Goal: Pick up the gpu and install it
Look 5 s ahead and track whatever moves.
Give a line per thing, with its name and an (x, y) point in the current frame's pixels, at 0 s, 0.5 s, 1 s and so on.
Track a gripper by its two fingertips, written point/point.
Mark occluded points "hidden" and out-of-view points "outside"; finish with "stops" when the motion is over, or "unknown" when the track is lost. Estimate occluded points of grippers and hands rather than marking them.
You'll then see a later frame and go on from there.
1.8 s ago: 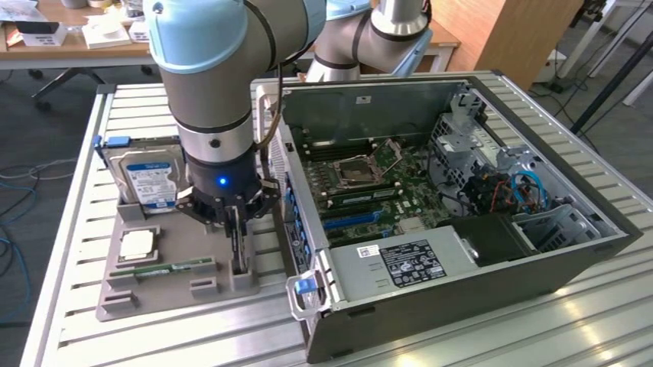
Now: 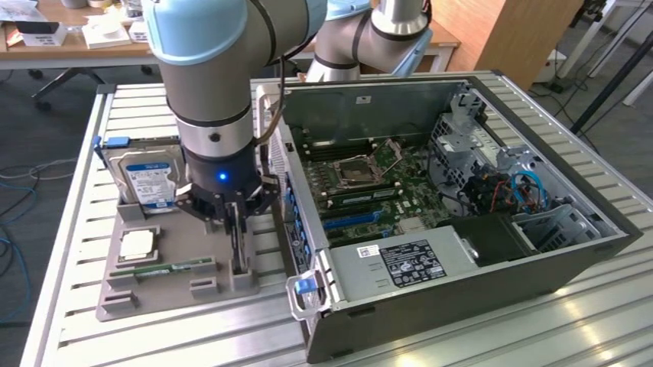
graphics card: (237, 225) (236, 220) (235, 214) (234, 206) (231, 194) (230, 183) (229, 171) (227, 158) (226, 145) (224, 132) (223, 120)
gripper: (240, 227)/(228, 228) (239, 222)/(227, 224) (238, 216)/(226, 217) (237, 207)/(225, 208) (236, 196)/(223, 198) (234, 185)/(221, 186) (233, 173)/(219, 175) (231, 160)/(217, 162) (230, 148)/(215, 149) (228, 136)/(213, 137) (227, 123)/(211, 124)

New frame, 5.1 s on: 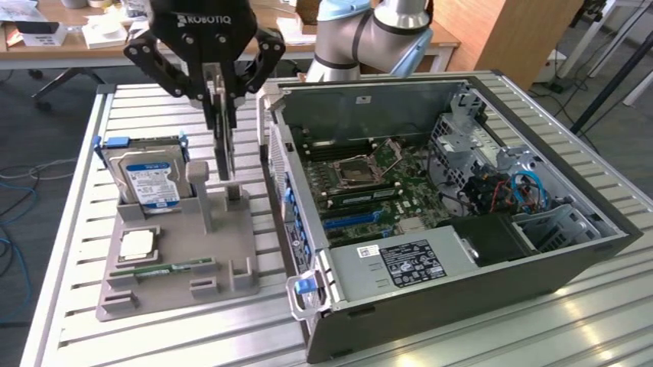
graphics card: (222, 117) (221, 108) (224, 108) (237, 108) (252, 108) (268, 107) (284, 107) (302, 106) (319, 106) (337, 105) (355, 104)
gripper: (227, 121)/(210, 122) (226, 115)/(209, 116) (228, 115)/(211, 116) (241, 114)/(224, 115) (256, 113)/(240, 114) (271, 112)/(255, 112) (286, 111)/(271, 111) (302, 109)/(288, 110) (321, 108)/(306, 109) (339, 107)/(326, 107) (358, 106)/(344, 106)

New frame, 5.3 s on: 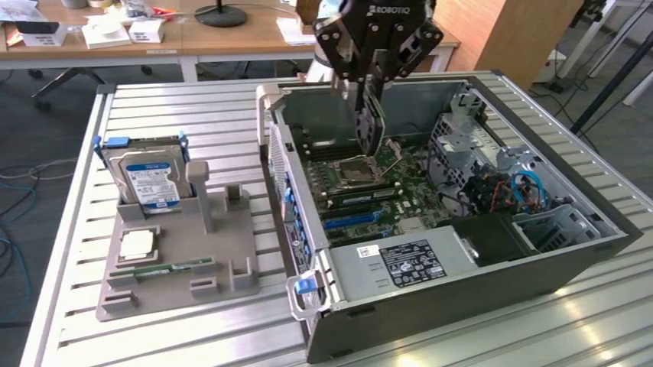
graphics card: (365, 103) (379, 102) (392, 101) (404, 100) (412, 99) (416, 98) (419, 98) stops
gripper: (368, 105)/(355, 106) (384, 104)/(372, 104) (400, 103)/(387, 104) (409, 102)/(397, 103) (418, 102)/(406, 102) (421, 101)/(409, 102) (425, 101)/(414, 102) stops

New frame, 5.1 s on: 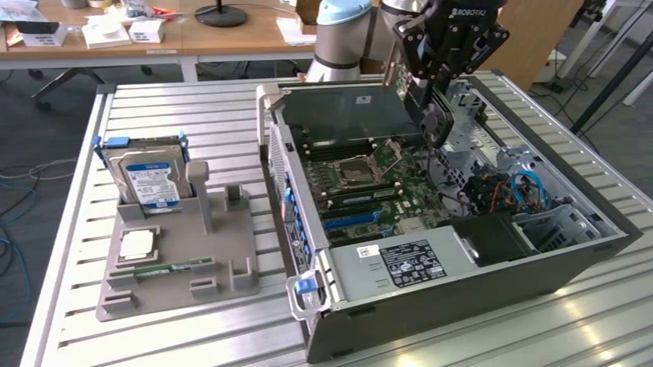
graphics card: (422, 97) (421, 96) (419, 96) (418, 96) (416, 96) (414, 96) (412, 96) (410, 96) (408, 96) stops

